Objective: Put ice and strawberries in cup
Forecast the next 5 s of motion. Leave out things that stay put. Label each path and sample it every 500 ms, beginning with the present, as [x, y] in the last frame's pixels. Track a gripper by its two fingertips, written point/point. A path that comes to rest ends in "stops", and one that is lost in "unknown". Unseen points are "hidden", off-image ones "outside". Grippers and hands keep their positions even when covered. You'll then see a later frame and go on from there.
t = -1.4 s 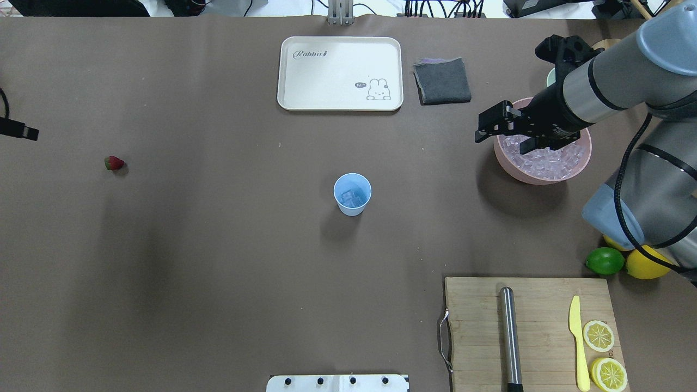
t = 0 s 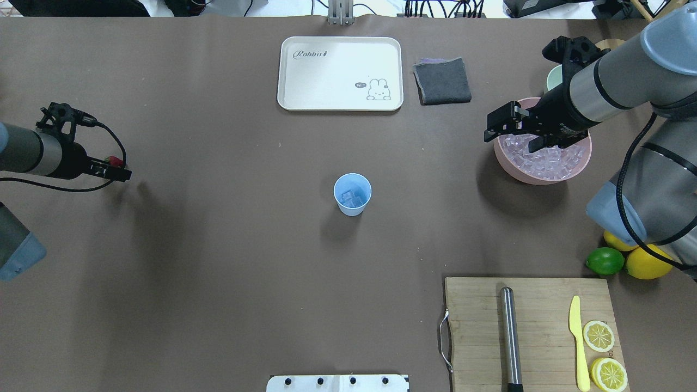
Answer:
red strawberry: [113, 163] [115, 163] [115, 157] [120, 142] [147, 122] [250, 154] [317, 176] [350, 190] [354, 188] [354, 180] [351, 192]
robot's left gripper: [101, 167]/[133, 178] [111, 170]/[128, 176] [113, 165]/[123, 168] [111, 152]/[121, 155] [159, 131]/[169, 132] [243, 152]/[255, 152] [323, 197]/[336, 196] [346, 201]/[359, 200] [346, 198]/[360, 197] [343, 192]/[356, 191] [331, 192]/[370, 188]

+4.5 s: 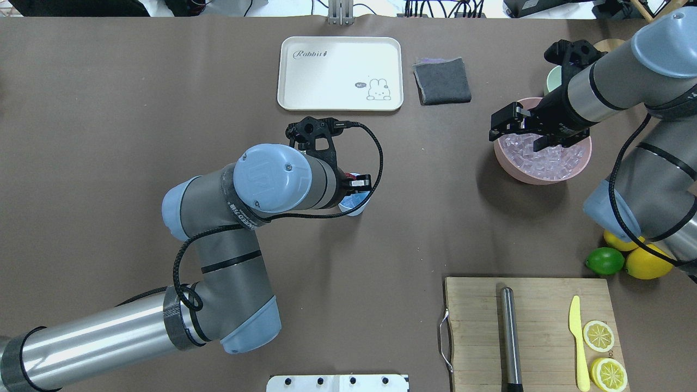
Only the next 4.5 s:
robot's left gripper: [343, 192]/[357, 191] [332, 192]/[369, 188] [286, 141]/[328, 143] [210, 97]/[250, 105] [85, 88]/[127, 98] outside outside outside stops
robot's right gripper: [491, 138]/[532, 147] [491, 137]/[532, 146] [502, 130]/[543, 138] [551, 118]/[592, 122] [679, 111]/outside outside outside stops

